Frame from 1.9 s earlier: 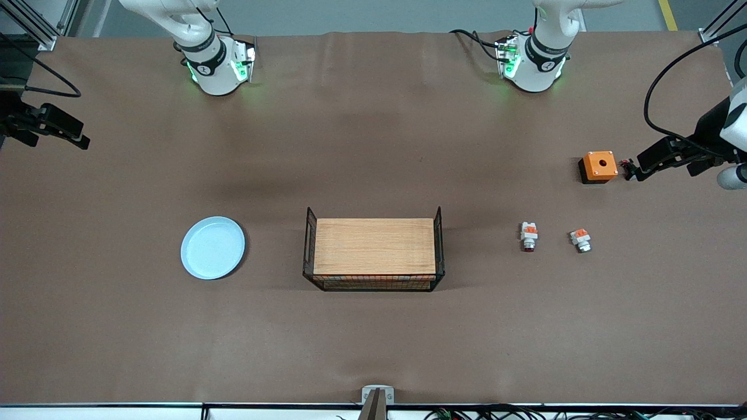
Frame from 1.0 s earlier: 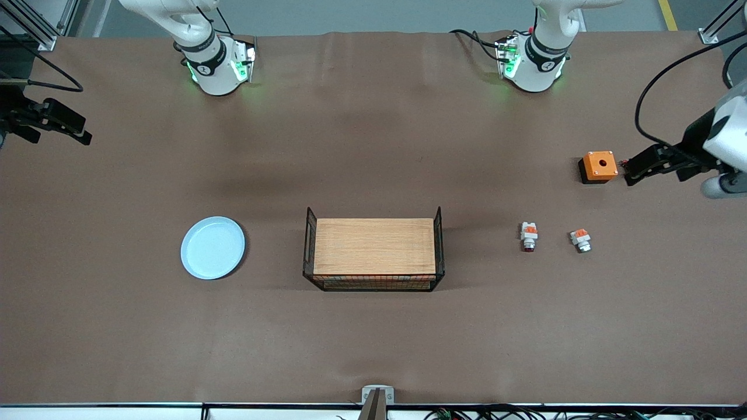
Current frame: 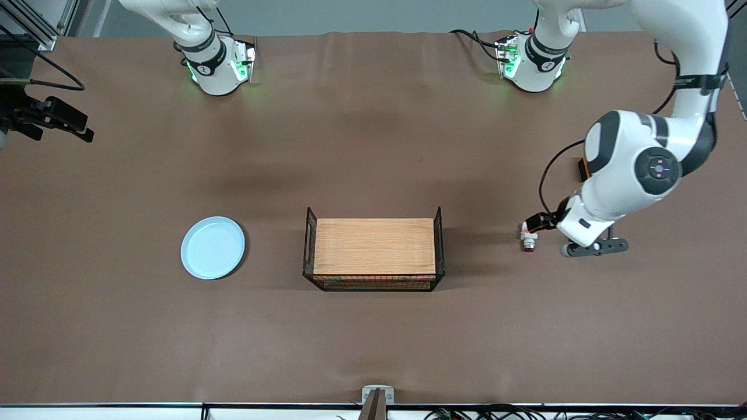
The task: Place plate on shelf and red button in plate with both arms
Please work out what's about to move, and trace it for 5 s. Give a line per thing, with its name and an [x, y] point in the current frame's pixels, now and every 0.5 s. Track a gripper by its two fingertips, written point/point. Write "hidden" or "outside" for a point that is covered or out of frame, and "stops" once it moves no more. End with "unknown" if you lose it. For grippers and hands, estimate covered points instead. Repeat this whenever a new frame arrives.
red push button with white and orange body: [529, 236] [529, 236] [529, 236] [529, 236] [529, 236] [529, 236] [530, 236] [544, 241] [559, 245] [573, 248] [579, 249]
robot's left gripper: [532, 230]/[567, 226] [519, 228]/[551, 228] [513, 235]/[543, 235] [512, 239]/[538, 240] [515, 240]/[535, 241] [515, 240]/[534, 241] [519, 240]/[532, 240] [539, 243]/[553, 243] [559, 250]/[574, 249] [567, 255]/[582, 251] [574, 263]/[586, 253]
robot's right gripper: [43, 136]/[90, 138] [45, 135]/[92, 138] [45, 136]/[92, 138] [46, 137]/[93, 139] [46, 136]/[93, 138] [48, 136]/[94, 138] [73, 167]/[115, 171] [87, 196]/[126, 200] [134, 223]/[166, 227] [158, 235]/[187, 240] [164, 236]/[192, 241]

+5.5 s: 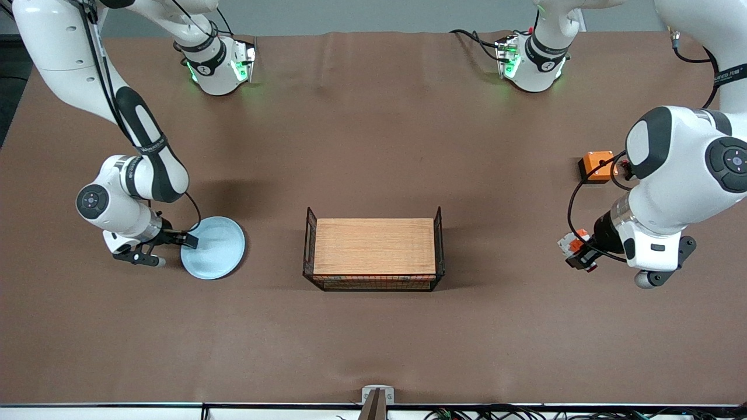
light blue plate: [214, 247] [210, 247] [207, 247] [211, 232] [217, 215] [222, 198] [292, 187] [340, 197] [359, 215] [371, 231] [374, 232]
red push button with white and orange body: [577, 249] [579, 247] [582, 248] [582, 248] [582, 248] [581, 247] [581, 247] [579, 246] [544, 238] [498, 228] [444, 214]
robot's left gripper: [570, 263]/[581, 253] [574, 266]/[584, 255] [579, 268]/[589, 257] [581, 269]/[591, 258] [578, 267]/[588, 255] [578, 267]/[588, 256] [578, 267]/[588, 256] [579, 266]/[587, 253] [553, 261]/[555, 244] [500, 244]/[498, 226] [448, 227]/[445, 210]
robot's right gripper: [166, 240]/[192, 245] [173, 241]/[186, 244] [179, 242]/[180, 243] [167, 239]/[168, 239] [146, 213]/[147, 213] [191, 168]/[192, 169] [275, 142]/[275, 143] [338, 157]/[338, 159] [369, 178]/[369, 179] [374, 194]/[374, 195] [378, 195]/[377, 197]

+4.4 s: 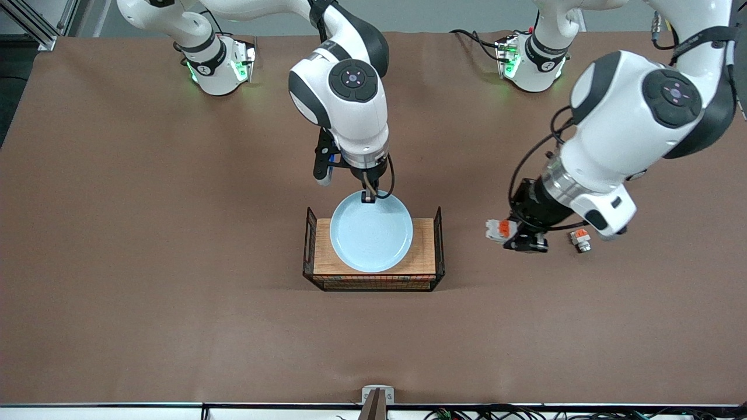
red push button with white and orange body: [504, 230] [446, 214] [433, 219] [434, 221] [434, 222] [433, 223] [420, 223] [398, 219] [388, 224] [377, 230] [374, 234]
robot's left gripper: [506, 246]/[504, 228] [451, 228]/[449, 210] [437, 233]/[435, 215] [438, 234]/[436, 217] [438, 235]/[436, 217] [438, 237]/[436, 219] [426, 239]/[424, 221] [398, 232]/[397, 215] [382, 236]/[383, 221] [377, 242]/[378, 227] [374, 245]/[375, 231]
robot's right gripper: [374, 193]/[373, 194] [377, 195]/[376, 197] [379, 196]/[379, 197] [376, 200]/[376, 203] [374, 193]/[372, 216] [367, 187]/[368, 220] [324, 183]/[340, 216] [226, 185]/[261, 210] [145, 185]/[188, 198] [83, 188]/[128, 190] [58, 174]/[104, 175]

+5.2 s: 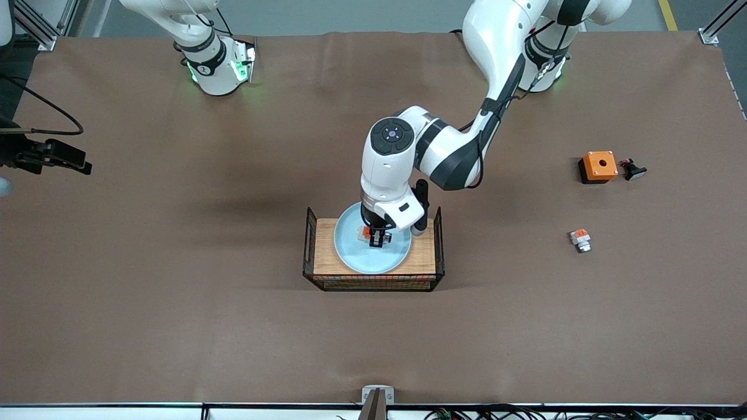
robot's left gripper: [374, 245]/[375, 231] [371, 251]/[374, 226] [385, 248]/[386, 213] [442, 217]/[452, 178] [542, 188]/[563, 150] [623, 159]/[654, 132] [644, 163]/[689, 158] [653, 169]/[703, 171] [657, 164]/[706, 164] [646, 157]/[695, 156] [640, 157]/[688, 156]
robot's right gripper: [42, 169]/[88, 170] [32, 169]/[79, 172] [31, 162]/[78, 166] [27, 143]/[75, 147] [33, 145]/[80, 147] [32, 145]/[80, 145] [33, 139]/[80, 139] [34, 135]/[82, 134] [28, 134]/[76, 133] stops

